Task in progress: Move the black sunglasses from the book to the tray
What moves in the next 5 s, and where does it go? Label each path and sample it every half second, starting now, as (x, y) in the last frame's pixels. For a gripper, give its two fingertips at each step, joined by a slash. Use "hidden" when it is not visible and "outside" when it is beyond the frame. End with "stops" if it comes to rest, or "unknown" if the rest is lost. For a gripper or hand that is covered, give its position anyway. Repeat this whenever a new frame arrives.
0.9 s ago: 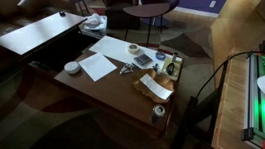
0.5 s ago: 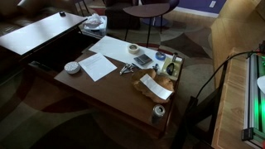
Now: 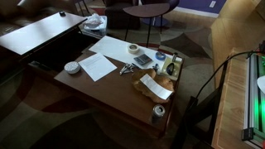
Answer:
gripper: outside (198, 11)/(186, 9) (194, 30)/(181, 30) (190, 32)/(177, 31) (178, 41)/(166, 37) (181, 58)/(169, 56) (179, 57)/(167, 55) (178, 64)/(167, 63) (173, 65)/(165, 64) (171, 66)/(165, 66) (170, 68)/(166, 67)

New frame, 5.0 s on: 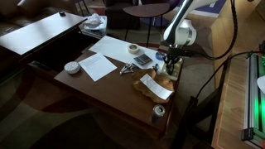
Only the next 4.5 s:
black sunglasses: (170, 69) (170, 68) (170, 68) (164, 68) (157, 68) (151, 68) (147, 67) (145, 69) (142, 74) (140, 76)
gripper: (170, 68)/(166, 67) (168, 67)/(167, 67) (170, 67)/(169, 68) (170, 66)/(169, 67) (162, 67)/(162, 68) (148, 67)/(148, 68) (148, 68)/(148, 69) (146, 71)/(146, 72) (142, 75)/(143, 76) (141, 76)/(142, 78)

